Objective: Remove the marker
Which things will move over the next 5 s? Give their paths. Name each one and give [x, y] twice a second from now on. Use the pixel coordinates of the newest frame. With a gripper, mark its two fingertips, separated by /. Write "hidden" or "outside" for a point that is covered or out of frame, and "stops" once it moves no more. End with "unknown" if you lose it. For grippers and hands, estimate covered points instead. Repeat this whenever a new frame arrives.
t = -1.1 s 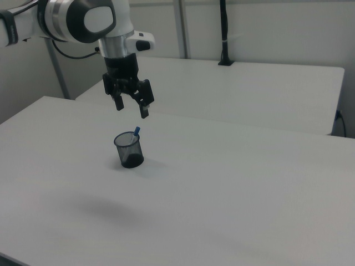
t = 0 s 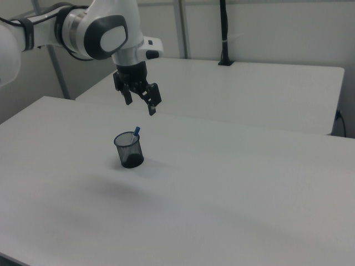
blue and white marker: [130, 146] [130, 146] [130, 146] [130, 146] [131, 145] [131, 144] [120, 139] [108, 134] [98, 134] [97, 156] [96, 178]
gripper: [153, 113]/[131, 104] [143, 113]/[129, 107] [141, 123]/[129, 118] [145, 128]/[135, 125] [143, 130]/[138, 128] [142, 127]/[139, 126] [144, 109]/[140, 108] [136, 90]/[132, 89] [109, 118]/[104, 117] [97, 154]/[92, 154] [97, 171]/[92, 171]

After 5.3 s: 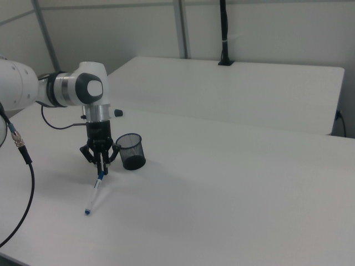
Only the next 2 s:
gripper: [106, 175]/[101, 175] [113, 175]/[100, 175] [119, 159]/[96, 160] [130, 124]/[106, 123] [139, 114]/[115, 112]

